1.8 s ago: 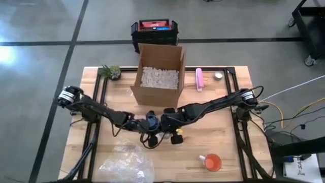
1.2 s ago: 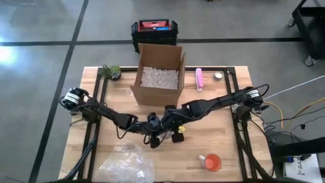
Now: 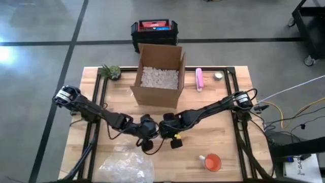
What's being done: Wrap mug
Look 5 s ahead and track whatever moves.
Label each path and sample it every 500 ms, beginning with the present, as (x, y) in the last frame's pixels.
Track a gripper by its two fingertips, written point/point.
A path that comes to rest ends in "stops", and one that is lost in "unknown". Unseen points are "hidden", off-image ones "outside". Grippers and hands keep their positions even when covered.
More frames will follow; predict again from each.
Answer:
left gripper: (154, 133)/(156, 126) (159, 131)/(159, 129) (160, 131)/(160, 129) (160, 131)/(161, 129) (159, 130)/(159, 128) (156, 130)/(157, 128) (155, 130)/(155, 128) (154, 130)/(155, 128) (153, 131)/(154, 127) stops
right gripper: (161, 132)/(161, 130) (162, 132)/(161, 130) (166, 131)/(165, 128) (169, 130)/(168, 123) (166, 131)/(164, 123) (162, 131)/(161, 126) (162, 130)/(161, 128) stops

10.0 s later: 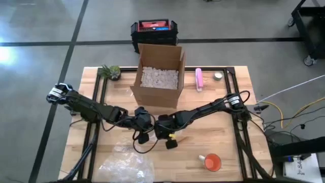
right gripper: (157, 134)/(157, 131) (157, 134)/(157, 131) (160, 131)/(158, 125) (159, 129)/(158, 121) (156, 129)/(156, 124) (155, 129)/(154, 126) (156, 129)/(155, 126) (158, 130)/(157, 124) (157, 131)/(156, 124) (155, 130)/(154, 128) (158, 132)/(157, 127)

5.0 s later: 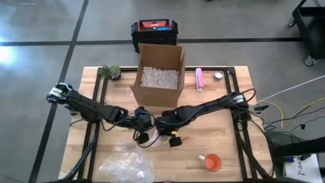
bubble-wrapped mug: (161, 134) (162, 135) (162, 136) (162, 136) (167, 128) (166, 105) (160, 77) (157, 64) (158, 73) (159, 76) (160, 77)
left gripper: (149, 128)/(151, 125) (144, 128)/(147, 120) (143, 129)/(146, 120) (143, 129)/(146, 120) (143, 129)/(146, 120) (143, 129)/(146, 120) (143, 129)/(146, 120) (143, 129)/(146, 120) (143, 129)/(145, 120) (140, 133)/(143, 124) (135, 140)/(139, 131)
right gripper: (158, 132)/(157, 127) (167, 137)/(164, 127) (163, 143)/(159, 133) (158, 140)/(157, 137) (168, 132)/(167, 129) (170, 109)/(169, 106) (163, 80)/(163, 77) (159, 65)/(159, 63) (158, 73)/(158, 70) (165, 82)/(164, 77) (177, 93)/(175, 85)

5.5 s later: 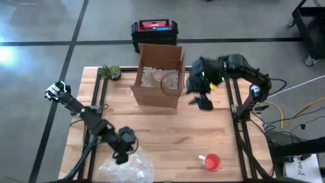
clear bubble wrap sheet: (127, 165) (126, 164) (124, 164) (126, 158) (134, 145) (142, 131) (143, 129) (141, 129) (137, 138) (135, 141) (138, 142)
left gripper: (130, 147)/(135, 137) (131, 151)/(134, 144) (131, 154)/(133, 151) (132, 152)/(132, 150) (132, 140)/(133, 139) (133, 129)/(133, 127) (135, 124)/(135, 123) (130, 142)/(131, 140) (118, 162)/(119, 161) (116, 162)/(116, 161) (115, 163)/(115, 161)
right gripper: (189, 104)/(186, 93) (184, 123)/(181, 114) (178, 142)/(175, 134) (175, 153)/(173, 145) (175, 150)/(174, 141) (175, 147)/(174, 137) (165, 155)/(164, 147) (167, 141)/(169, 129) (174, 138)/(174, 124) (161, 144)/(161, 133) (156, 134)/(156, 131)

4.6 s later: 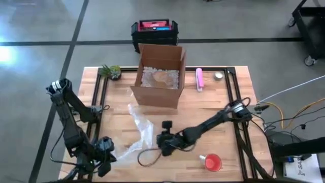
clear bubble wrap sheet: (135, 141) (141, 142) (152, 140) (148, 140) (146, 141) (149, 139) (151, 138) stops
red and white mug: (212, 162) (212, 162) (212, 162) (212, 162) (212, 162) (212, 162) (212, 162) (212, 162) (206, 160) (180, 151) (160, 143)
left gripper: (116, 161)/(116, 160) (116, 160)/(117, 159) (122, 146)/(122, 145) (118, 135)/(118, 133) (117, 142)/(117, 140) (121, 143)/(120, 136) (124, 144)/(122, 134) (127, 144)/(124, 134) (128, 144)/(125, 134) (129, 143)/(126, 135) (130, 142)/(128, 136)
right gripper: (158, 145)/(158, 135) (159, 136)/(159, 133) (176, 143)/(176, 141) (174, 139)/(174, 137) (168, 138)/(168, 135) (176, 140)/(177, 132) (191, 147)/(192, 136) (210, 158)/(212, 148) (203, 158)/(204, 153) (180, 148)/(181, 145) (162, 140)/(163, 137)

